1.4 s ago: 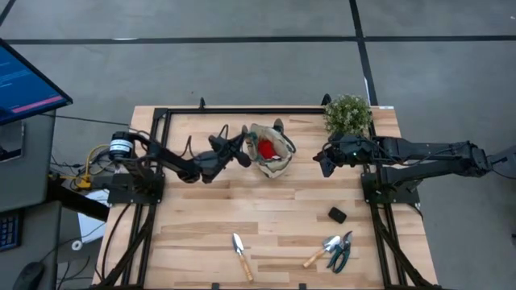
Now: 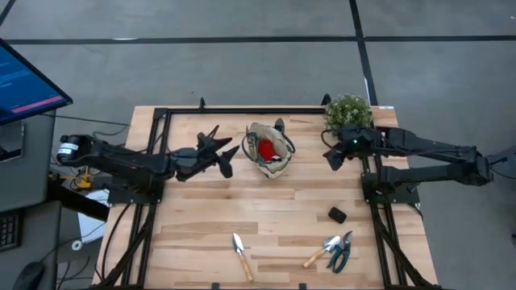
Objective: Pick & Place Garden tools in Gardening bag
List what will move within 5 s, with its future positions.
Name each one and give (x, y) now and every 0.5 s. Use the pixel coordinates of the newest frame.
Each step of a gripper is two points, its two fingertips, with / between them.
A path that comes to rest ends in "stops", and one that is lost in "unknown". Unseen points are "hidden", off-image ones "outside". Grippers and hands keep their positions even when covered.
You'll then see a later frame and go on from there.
green-handled pruning shears: (341, 253) (341, 253) (341, 253) (341, 253) (341, 253) (340, 256) (336, 252) (333, 243) stops
wide trowel with wooden handle: (323, 251) (323, 251) (323, 251) (323, 251) (321, 253) (317, 254) (315, 254) stops
left gripper: (233, 138)/(240, 146) (228, 145)/(234, 153) (224, 152)/(227, 161) (220, 157)/(222, 167) stops
right gripper: (324, 156)/(324, 154) (330, 189)/(328, 186) (336, 222)/(331, 218) (342, 250)/(334, 244) (345, 252)/(334, 246) (344, 252)/(333, 248) (341, 246)/(331, 243) (338, 236)/(329, 232) (335, 239)/(328, 232) (335, 244)/(325, 237) (335, 245)/(324, 240)

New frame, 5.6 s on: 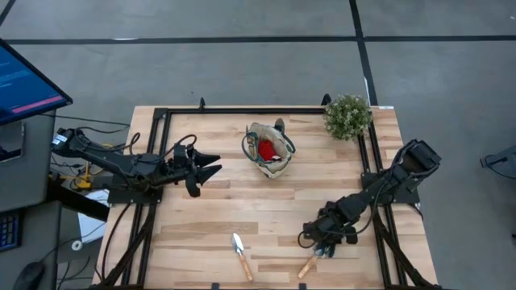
green-handled pruning shears: (329, 239) (321, 225) (305, 208) (292, 197) (288, 194) (291, 195) (294, 197) (293, 197) (291, 196) (289, 194) (288, 193)
wide trowel with wooden handle: (314, 258) (312, 245) stops
left gripper: (221, 157)/(223, 167) (221, 157)/(223, 167) (238, 168)/(238, 176) (249, 169)/(245, 176) (260, 163)/(256, 169) (273, 159)/(267, 166) (285, 158)/(277, 165) (295, 158)/(286, 165) (298, 161)/(288, 169) (294, 168)/(289, 176) (293, 172)/(292, 175)
right gripper: (332, 246)/(324, 243) (324, 231)/(318, 228) (304, 217)/(303, 214) (290, 206)/(290, 202) (285, 203)/(286, 198) (288, 206)/(289, 201) (291, 210)/(292, 204) (291, 210)/(292, 204) (289, 208)/(290, 202) (287, 207)/(289, 201) (285, 205)/(286, 199)

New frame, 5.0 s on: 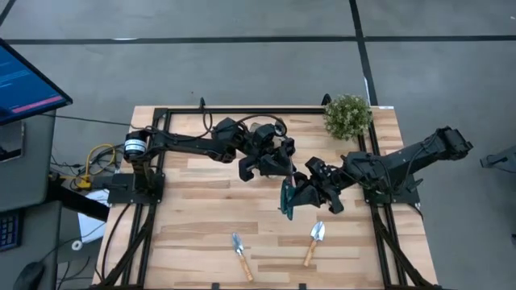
green-handled pruning shears: (288, 193) (288, 194) (285, 179) (281, 164) (280, 163) (279, 160) (280, 158) (281, 158) (307, 158) (327, 158) (326, 159)
left gripper: (293, 172)/(292, 175) (293, 176)/(290, 178) (289, 160)/(287, 163) (286, 145)/(284, 147) (286, 144)/(284, 146) (284, 142)/(282, 144) (285, 140)/(283, 143) (285, 140)/(283, 143) (272, 131)/(270, 138) (262, 123)/(259, 135) (260, 125)/(258, 135)
right gripper: (285, 205)/(286, 199) (288, 208)/(288, 194) (296, 190)/(295, 180) (303, 172)/(303, 166) (291, 162)/(292, 153) (280, 152)/(283, 138) (272, 153)/(276, 140) (275, 145)/(276, 141) (303, 145)/(303, 141) (326, 147)/(325, 141) (327, 151)/(325, 145)

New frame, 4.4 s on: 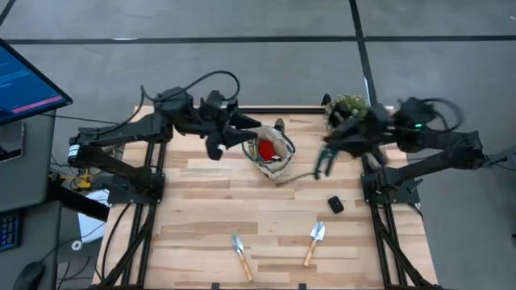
green-handled pruning shears: (327, 158) (326, 159) (325, 160) (317, 162) (298, 166) (279, 164) (284, 162) (282, 160) (278, 161) stops
left gripper: (262, 123)/(259, 135) (260, 124)/(258, 135) (259, 126)/(257, 135) (258, 124)/(257, 131) (258, 119)/(257, 124) (258, 114)/(257, 118) (257, 109)/(258, 113) (262, 111)/(263, 114) (265, 113)/(266, 116) stops
right gripper: (326, 146)/(325, 140) (327, 150)/(325, 144) (328, 154)/(326, 149) (318, 158)/(316, 153) (295, 161)/(293, 157) (278, 162)/(277, 159) (283, 160)/(281, 157) (281, 158)/(280, 154) (279, 158)/(277, 155) stops

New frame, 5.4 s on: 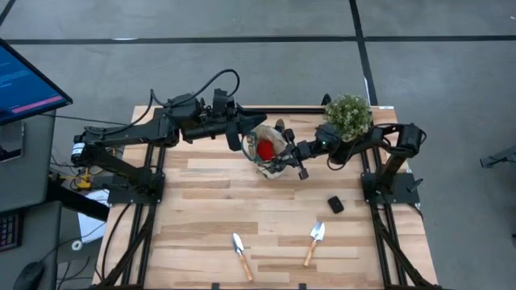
left gripper: (266, 114)/(267, 117) (266, 114)/(267, 117) (267, 114)/(268, 118) (266, 114)/(266, 118) (263, 114)/(263, 118) (260, 114)/(260, 118) (260, 114)/(260, 118) (259, 114)/(259, 118) (247, 114)/(247, 119) (227, 118)/(227, 121) (224, 127)/(225, 130)
right gripper: (276, 162)/(275, 156) (275, 163)/(275, 154) (274, 164)/(274, 151) (267, 168)/(271, 154) (266, 168)/(268, 159) (264, 168)/(264, 164) (268, 167)/(268, 163) (276, 161)/(277, 149) (309, 159)/(307, 147) (339, 188)/(334, 180) (332, 227)/(325, 216)

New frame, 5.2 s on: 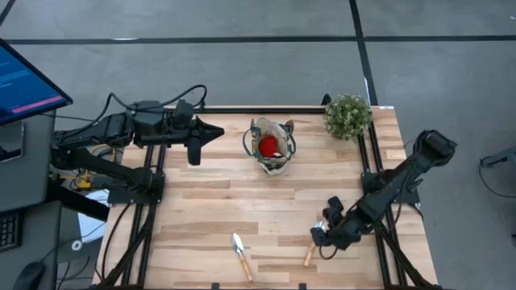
wide trowel with wooden handle: (314, 242) (313, 241) (314, 234) (315, 226) (306, 201) (307, 160) (328, 158) (352, 180) (365, 193) (324, 164) (307, 148)
right gripper: (328, 239)/(321, 227) (322, 240)/(314, 232) (317, 236)/(312, 233) (318, 228)/(313, 226) (306, 204)/(305, 200) (306, 162)/(306, 159) (327, 164)/(325, 159) (351, 184)/(348, 179) (366, 196)/(362, 191) (324, 167)/(322, 162) (307, 150)/(306, 146)

